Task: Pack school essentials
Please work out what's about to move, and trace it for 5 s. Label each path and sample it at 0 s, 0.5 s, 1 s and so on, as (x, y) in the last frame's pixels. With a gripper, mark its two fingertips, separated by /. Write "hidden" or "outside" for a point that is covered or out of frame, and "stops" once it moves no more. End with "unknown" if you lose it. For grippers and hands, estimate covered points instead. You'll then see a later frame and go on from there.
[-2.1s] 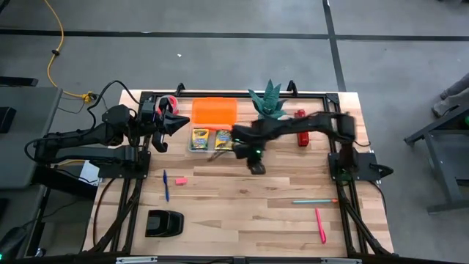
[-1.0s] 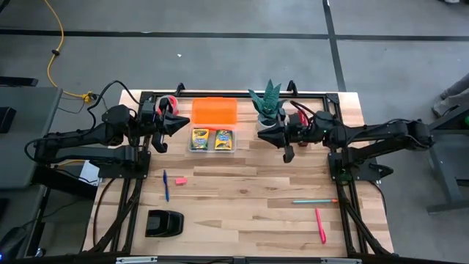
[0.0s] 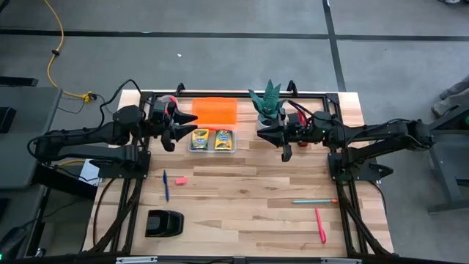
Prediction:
blue pen: (166, 186) (166, 186) (166, 186) (166, 186) (166, 186) (167, 182) (169, 175) (170, 169) (180, 157) (192, 144) (204, 131)
robot's left gripper: (197, 118)/(197, 126) (199, 118)/(202, 125) (177, 162)/(185, 165) (161, 183)/(172, 185) (159, 184)/(170, 185) (164, 186)/(170, 186) (167, 185)/(168, 185) (164, 176)/(165, 176) (189, 132)/(189, 133) (199, 128)/(199, 129) (205, 130)/(205, 131)

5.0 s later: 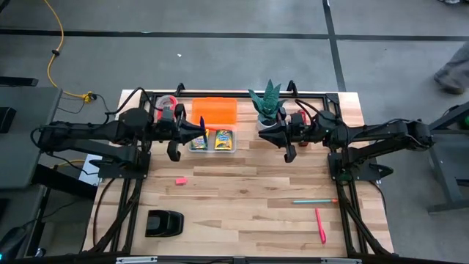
blue pen: (204, 131) (212, 128) (219, 126) stops
robot's left gripper: (205, 130)/(205, 131) (214, 120)/(214, 121) (218, 125)/(218, 126) (217, 126)/(217, 128) (217, 121)/(217, 127) (220, 101)/(221, 108) (196, 114)/(196, 120) (195, 114)/(194, 121) (195, 114)/(195, 121) (195, 114)/(195, 121) (196, 121)/(195, 122)
robot's right gripper: (259, 135)/(258, 133) (258, 136)/(258, 134) (258, 133)/(257, 131) (258, 133)/(257, 131) (258, 133)/(257, 132) (258, 133)/(257, 132) (258, 133)/(257, 132) (258, 133)/(257, 132) (258, 133)/(257, 132) (257, 150)/(257, 148) (283, 199)/(282, 198)

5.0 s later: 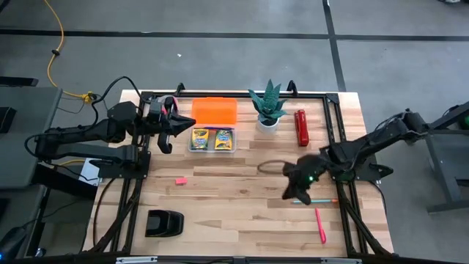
teal pencil: (315, 201) (315, 201) (315, 201) hidden hidden hidden (251, 160) (242, 138) (239, 133) (235, 134) (231, 130)
robot's left gripper: (196, 121)/(195, 122) (196, 121)/(196, 121) (195, 119)/(195, 119) (195, 119)/(195, 119) (195, 119)/(195, 119) (195, 119)/(195, 119) (196, 120)/(196, 120) (197, 125)/(197, 125) (201, 124)/(201, 125) (226, 134)/(226, 141) (238, 136)/(238, 144)
robot's right gripper: (283, 199)/(282, 198) (304, 208)/(305, 204) (308, 210)/(309, 201) (313, 203)/(315, 196) (314, 199)/(315, 199) (287, 188)/(287, 188) (248, 158)/(248, 158) (240, 136)/(240, 136) (240, 135)/(240, 135) (233, 137)/(233, 137) (233, 135)/(233, 135)

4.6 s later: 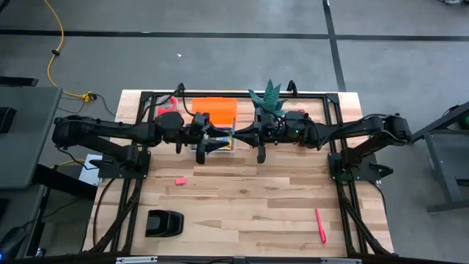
teal pencil: (234, 134) (230, 129) (226, 124) (218, 119) (191, 117) (196, 116) (203, 122) (210, 131) (212, 133) stops
robot's left gripper: (229, 135)/(229, 143) (238, 137)/(238, 143) (236, 138)/(236, 139) (219, 125)/(219, 125) (198, 127)/(198, 127) (198, 125)/(198, 125) (202, 126)/(202, 127) (202, 131)/(202, 132) (207, 129)/(207, 129) (206, 125)/(206, 130) (210, 118)/(212, 126)
robot's right gripper: (233, 135)/(233, 135) (233, 135)/(233, 135) (233, 134)/(233, 134) (241, 134)/(241, 125) (252, 134)/(252, 124) stops

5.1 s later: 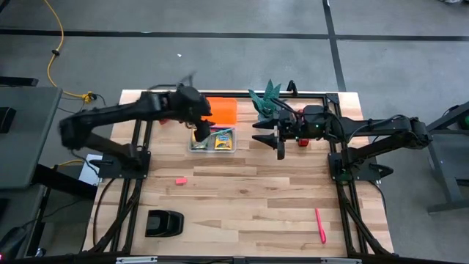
pink pen: (320, 226) (320, 226) (320, 226) (320, 226) (320, 226) (320, 226) (320, 226) (320, 225) (311, 217) (271, 179) (255, 149)
robot's left gripper: (211, 117)/(214, 124) (203, 122)/(202, 131) (198, 127)/(196, 136) stops
robot's right gripper: (252, 137)/(252, 127) (252, 138)/(252, 128) (252, 136)/(252, 126) (251, 137)/(252, 130) (299, 200)/(306, 195) (316, 224)/(325, 222) (316, 220)/(325, 218) (320, 220)/(321, 219) (309, 213)/(309, 213) (267, 175)/(267, 175) (254, 142)/(254, 142)

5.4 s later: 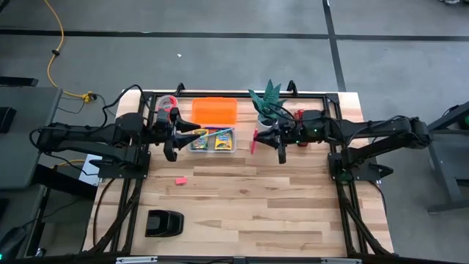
pink pen: (254, 142) (235, 144) (226, 140) (214, 135) (202, 130) (192, 127) (193, 130) (201, 127) (210, 133) (213, 137) (213, 137)
robot's left gripper: (200, 127)/(200, 135) (218, 138)/(218, 145) (233, 140)/(233, 147) (231, 141)/(231, 142) (219, 131)/(219, 132) (196, 127)/(196, 127) (196, 130)/(196, 131) (207, 124)/(208, 125) (211, 134)/(211, 135) (216, 137)/(216, 138) (215, 134)/(216, 140)
robot's right gripper: (254, 138)/(254, 138) (235, 143)/(235, 143) (226, 139)/(226, 139) (226, 138)/(226, 138) (236, 143)/(237, 136) (259, 134)/(260, 126) stops

